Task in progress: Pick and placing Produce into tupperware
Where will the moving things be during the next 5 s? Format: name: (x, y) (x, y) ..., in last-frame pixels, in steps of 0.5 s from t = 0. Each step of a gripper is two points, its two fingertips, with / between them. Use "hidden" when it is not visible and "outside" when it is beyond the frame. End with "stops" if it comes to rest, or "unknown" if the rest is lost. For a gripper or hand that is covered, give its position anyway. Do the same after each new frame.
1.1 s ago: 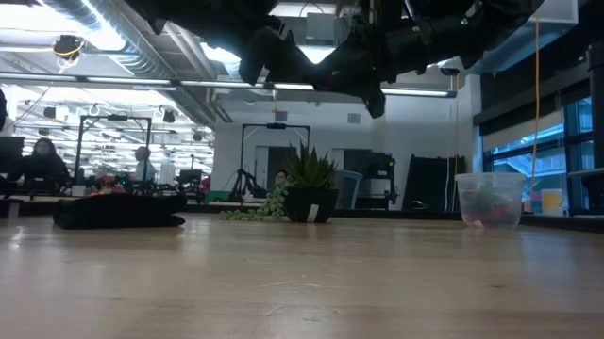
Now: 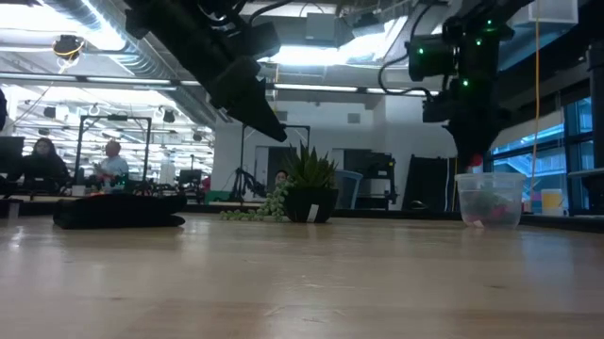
small red produce: (476, 160) (498, 186) (505, 202) (509, 208) stops
robot's left gripper: (280, 136)/(284, 139) (280, 137)/(284, 140) (280, 137)/(284, 140) (268, 147)/(269, 150) (244, 116)/(248, 111) (191, 121)/(199, 117) (177, 121)/(186, 117) (162, 111)/(172, 107) (156, 108)/(166, 104) stops
robot's right gripper: (466, 166)/(474, 165) (494, 186)/(503, 184) (497, 198)/(508, 194) (468, 170)/(483, 168) (438, 100)/(445, 106) (448, 116)/(455, 121) (471, 108)/(478, 114) (475, 104)/(483, 109) (466, 117)/(475, 122) (460, 110)/(468, 117) (460, 109)/(468, 117)

